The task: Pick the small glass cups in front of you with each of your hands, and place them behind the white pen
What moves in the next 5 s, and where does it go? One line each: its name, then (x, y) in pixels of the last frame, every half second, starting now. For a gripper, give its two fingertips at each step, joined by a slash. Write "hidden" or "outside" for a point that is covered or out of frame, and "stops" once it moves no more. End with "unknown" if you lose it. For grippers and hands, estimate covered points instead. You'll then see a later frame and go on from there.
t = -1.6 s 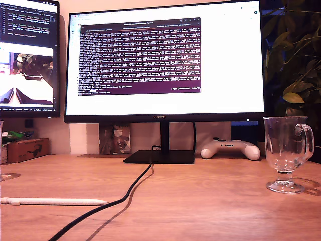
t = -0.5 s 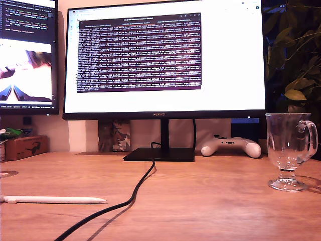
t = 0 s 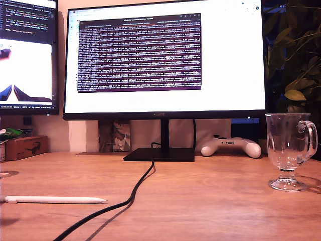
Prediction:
clear glass cup with handle: (290, 152) (290, 152) (290, 152) (289, 151) (288, 149) (286, 149) (283, 148) (284, 148) (285, 148) (244, 126) (184, 124)
right gripper: outside outside (302, 139)/(317, 141) (300, 138)/(311, 138) (298, 137)/(304, 136) (296, 136)/(302, 135) (294, 136)/(300, 134) (294, 135)/(300, 134) (295, 135)/(301, 134) (254, 110)/(261, 109) (195, 106)/(206, 103)

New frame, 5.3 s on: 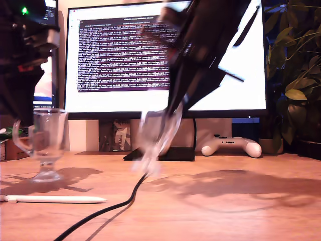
clear glass cup with handle: (156, 139) (132, 134) (110, 135) (96, 143) (104, 149) (103, 151) (102, 153) (100, 154) stops
clear glass cup with handle: (44, 145) (48, 143) (51, 143) (51, 143) (52, 143) (53, 143) (53, 143) (52, 145) (50, 148) (55, 152) (56, 152)
left gripper: (24, 127)/(32, 125) (27, 126)/(35, 124) (30, 125)/(38, 123) (30, 125)/(38, 123) (31, 125)/(40, 123) (32, 125)/(40, 123) (32, 125)/(40, 123) (32, 127)/(40, 124) (30, 130)/(38, 128) (27, 131)/(36, 129) (10, 96)/(18, 94)
right gripper: (167, 116)/(182, 112) (142, 117)/(156, 114) (121, 121)/(133, 117) (107, 127)/(120, 124) (113, 135)/(125, 133) (106, 128)/(123, 130) (98, 120)/(121, 128) (93, 105)/(118, 116) (89, 79)/(113, 90) (90, 74)/(114, 86) (125, 68)/(133, 74)

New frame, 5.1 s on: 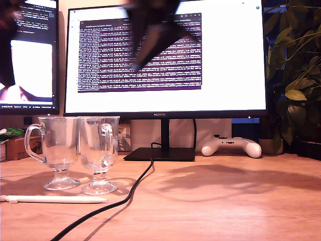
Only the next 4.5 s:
right gripper: (133, 66)/(137, 71) (185, 77)/(188, 79) (252, 127)/(255, 128) (282, 156)/(286, 158) outside outside outside outside outside outside

